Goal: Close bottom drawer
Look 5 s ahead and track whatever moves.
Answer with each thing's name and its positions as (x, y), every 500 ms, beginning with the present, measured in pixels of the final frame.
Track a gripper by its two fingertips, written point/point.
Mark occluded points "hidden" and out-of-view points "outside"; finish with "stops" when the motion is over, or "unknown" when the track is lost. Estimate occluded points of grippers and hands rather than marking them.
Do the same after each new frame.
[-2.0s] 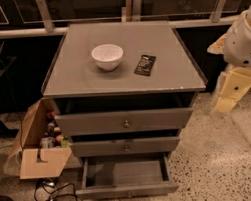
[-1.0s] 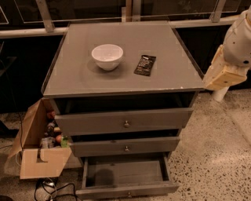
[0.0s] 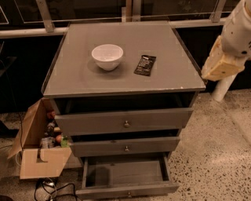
robot gripper with yellow fingers: (202, 73)/(203, 78) (171, 49)/(173, 53) (171, 49)/(172, 53) (171, 49)/(172, 53) (173, 41)/(173, 61) (175, 28)/(173, 74) (171, 26)/(172, 71) (174, 45)/(175, 59) (185, 63)/(186, 67) (197, 79)/(198, 83) (199, 90)/(200, 93)

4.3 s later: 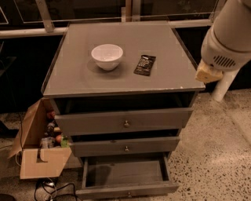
robot gripper with yellow fingers: (196, 75)/(197, 79) (198, 86)/(200, 90) (197, 107)/(199, 111) (195, 133)/(196, 136) (194, 141)/(195, 145) (188, 165)/(189, 169) (183, 180)/(184, 184) (180, 188)/(182, 192) (179, 194)/(181, 198) outside outside

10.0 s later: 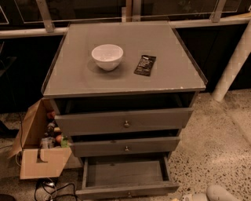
gray wooden drawer with metal knob: (127, 177) (127, 177) (127, 177) (127, 177) (127, 177) (127, 177) (127, 175) (127, 173) (127, 172) (126, 167) (126, 164)
robot gripper with yellow fingers: outside outside outside (158, 198)/(159, 199) (155, 197)/(156, 199) (153, 195)/(154, 198) (151, 192)/(151, 195) (149, 188)/(150, 191) (148, 187)/(149, 190) (146, 181)/(146, 184) (145, 176)/(145, 180)

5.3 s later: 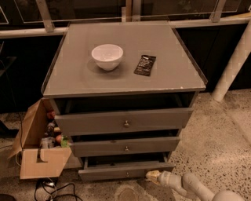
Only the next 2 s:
gray wooden drawer with metal knob: (126, 163) (126, 160) (125, 158) stops
robot gripper with yellow fingers: (144, 174)/(145, 178) (144, 172)/(144, 176) (143, 168)/(143, 174) (143, 167)/(143, 173) (142, 165)/(142, 172)

